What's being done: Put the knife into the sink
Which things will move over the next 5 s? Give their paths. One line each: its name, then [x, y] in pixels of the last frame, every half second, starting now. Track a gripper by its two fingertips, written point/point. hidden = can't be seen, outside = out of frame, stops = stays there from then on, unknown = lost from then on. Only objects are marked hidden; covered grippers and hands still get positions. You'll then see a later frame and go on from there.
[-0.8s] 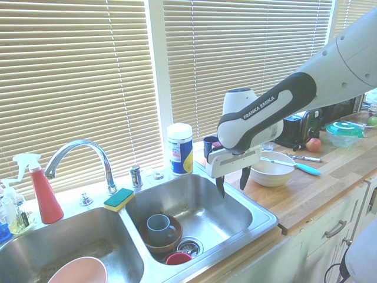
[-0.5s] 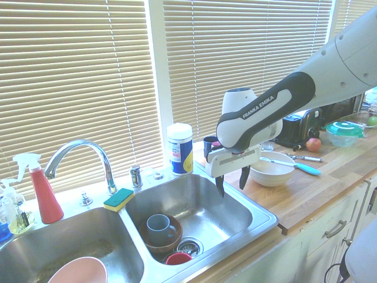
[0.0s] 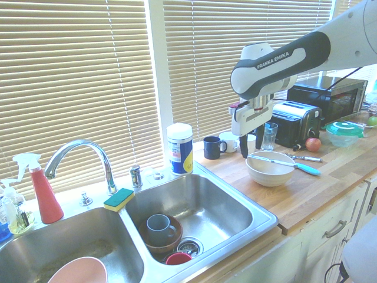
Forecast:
silver table knife: [270, 160] [270, 160] [270, 160] [270, 160] [270, 160] [270, 159] [270, 155] [258, 162] [232, 179] [205, 197] [196, 218]
robot gripper: [246, 158]/[258, 149] [258, 161]/[269, 152] [270, 163]/[280, 154] [273, 168]/[282, 159] [275, 168]/[283, 161] [277, 166]/[282, 161] [276, 162]/[280, 158] [263, 169]/[267, 165] [236, 187]/[240, 184] [208, 206]/[213, 202] [200, 227]/[204, 225]

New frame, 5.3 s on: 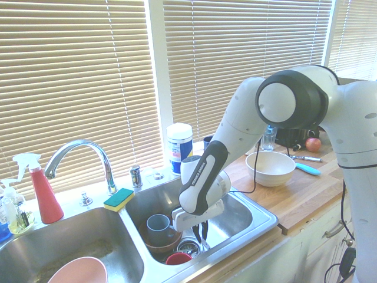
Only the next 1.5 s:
robot gripper: [200, 243]/[204, 241] [198, 248]/[203, 245] [193, 240]/[203, 237] [187, 226]/[201, 221]

